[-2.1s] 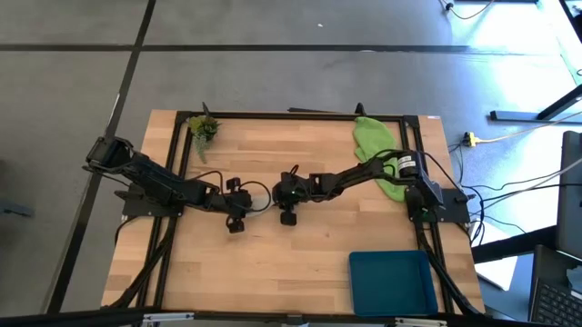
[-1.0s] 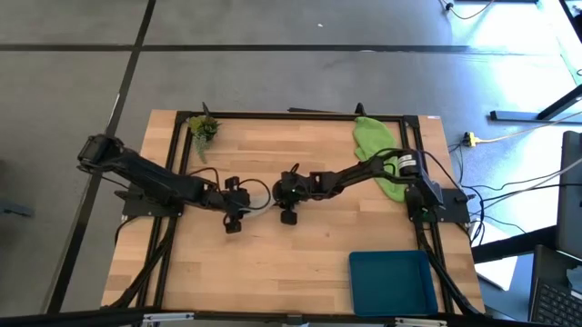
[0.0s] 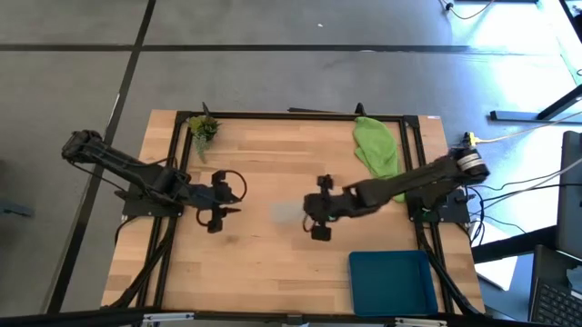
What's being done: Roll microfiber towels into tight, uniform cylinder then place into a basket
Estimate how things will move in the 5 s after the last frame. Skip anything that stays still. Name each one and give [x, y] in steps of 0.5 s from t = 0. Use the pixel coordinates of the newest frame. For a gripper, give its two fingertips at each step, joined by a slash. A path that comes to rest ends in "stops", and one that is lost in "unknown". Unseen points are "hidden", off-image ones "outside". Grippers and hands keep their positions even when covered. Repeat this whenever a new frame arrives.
rolled white towel: [302, 208] [338, 235] [366, 262] [382, 272] [383, 271] [385, 270] stops
robot's right gripper: [305, 211]/[305, 208] [340, 239]/[342, 236] [371, 269]/[373, 266] [391, 277]/[392, 275] [384, 275]/[386, 272] [385, 271]/[386, 268] [386, 269]/[387, 266] [387, 273]/[391, 261] [388, 272]/[394, 257] [392, 272]/[398, 257] [396, 265]/[403, 250]

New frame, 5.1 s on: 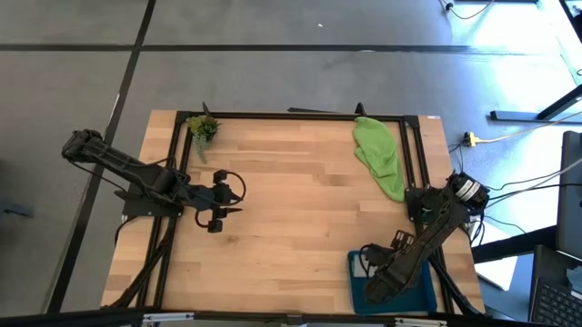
green microfiber towel: [380, 157] [380, 157] [380, 157] [380, 157] [379, 157] [369, 159] [352, 163] [350, 163] [346, 167] [331, 179] [326, 182]
robot's right gripper: [394, 266]/[400, 250] [374, 248]/[385, 234] [370, 197]/[386, 190] [366, 194]/[380, 189] [371, 189]/[385, 186] [351, 189]/[363, 187] [328, 190]/[338, 185] [345, 182]/[358, 178] [334, 197]/[344, 193] [317, 212]/[325, 206] [309, 206]/[317, 195]

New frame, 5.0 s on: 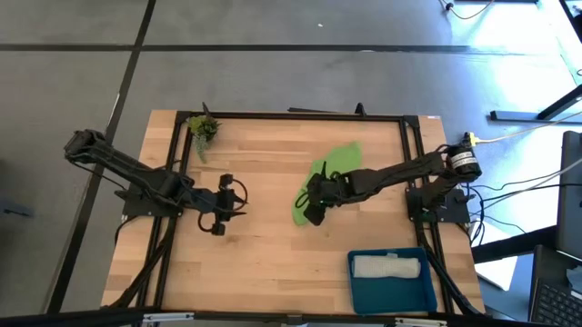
green microfiber towel: [326, 182] [326, 182] [326, 182] [325, 182] [325, 182] [324, 182] [324, 182] [323, 183] [324, 182] [320, 182] [310, 182]
robot's left gripper: [247, 204]/[246, 213] [270, 217]/[268, 225] [289, 224]/[286, 231] [299, 217]/[297, 224] [298, 217]/[296, 221] [291, 222]/[291, 223] [290, 209]/[290, 209] [295, 206]/[295, 206] [302, 196]/[302, 196] [304, 182]/[304, 182] [297, 170]/[297, 170]
robot's right gripper: [309, 206]/[317, 195] [308, 208]/[316, 194] [313, 207]/[321, 193] [313, 207]/[321, 193] [313, 207]/[321, 193] [316, 208]/[324, 193] [309, 221]/[312, 204] [307, 214]/[311, 199] [309, 202]/[315, 189] [313, 196]/[318, 189] [315, 192]/[319, 187]

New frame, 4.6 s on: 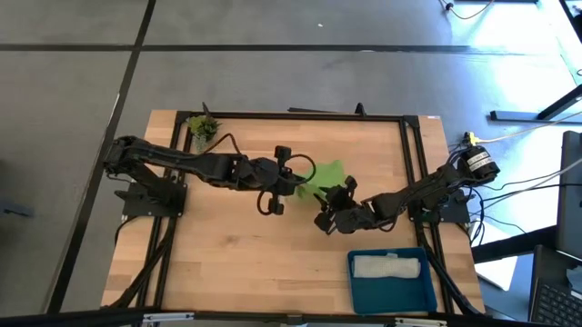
green microfiber towel: [319, 182] [307, 182] [292, 182] [288, 177] [288, 173] stops
robot's left gripper: [304, 180]/[304, 180] [295, 168]/[295, 168] [288, 152]/[288, 152] [286, 143]/[286, 143] [285, 141]/[285, 141] [284, 136]/[284, 136] [281, 138]/[281, 138] stops
robot's right gripper: [313, 195]/[319, 188] [315, 191]/[319, 187] [312, 196]/[314, 191] [303, 212]/[305, 206] [298, 218]/[299, 213] [287, 206]/[289, 201] [280, 186]/[284, 182] [288, 184]/[293, 181] [286, 179]/[291, 176] [285, 172]/[291, 169] [288, 177]/[293, 174]

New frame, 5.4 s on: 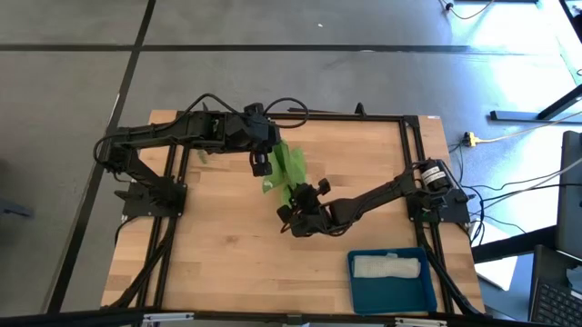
green microfiber towel: [286, 173] [286, 173] [286, 174] [288, 170] [293, 163] [297, 156] [297, 145] [297, 155] [294, 173] [287, 183] [283, 190]
robot's left gripper: [279, 139]/[279, 139] [278, 140]/[278, 140] [278, 140]/[278, 140] [272, 136]/[272, 136] [246, 125]/[246, 125] [254, 133]/[254, 133] [259, 112]/[259, 112] [253, 157]/[253, 157] [244, 192]/[244, 192] [238, 206]/[238, 206] [236, 212]/[236, 212]
robot's right gripper: [288, 185]/[293, 182] [287, 196]/[292, 194] [288, 201]/[291, 200] [302, 194]/[302, 193] [333, 163]/[333, 163] [339, 147]/[339, 147] [337, 119]/[337, 119] [332, 166]/[332, 166] [323, 201]/[323, 201] [317, 216]/[317, 216] [310, 231]/[312, 227]

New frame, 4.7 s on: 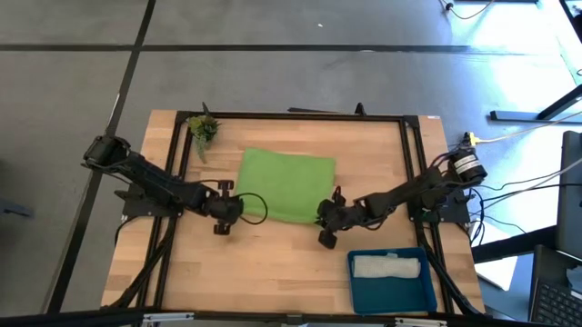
green microfiber towel: [285, 186] [283, 193] [281, 199] [279, 201] [280, 202] [285, 202] [290, 202] stops
robot's left gripper: [237, 208]/[237, 208] [235, 214]/[235, 214] [233, 219]/[233, 219] [232, 222]/[232, 222] [249, 221]/[249, 221] [275, 222]/[275, 222] [289, 219]/[289, 219] [297, 215]/[297, 215] stops
robot's right gripper: [315, 223]/[315, 221] [306, 233]/[307, 226] [302, 238]/[302, 231] [299, 223]/[301, 216] [299, 221]/[301, 215] [298, 219]/[300, 212] [306, 216]/[309, 209] [303, 223]/[305, 216] [300, 224]/[303, 217] [300, 223]/[302, 216] [298, 219]/[301, 213]

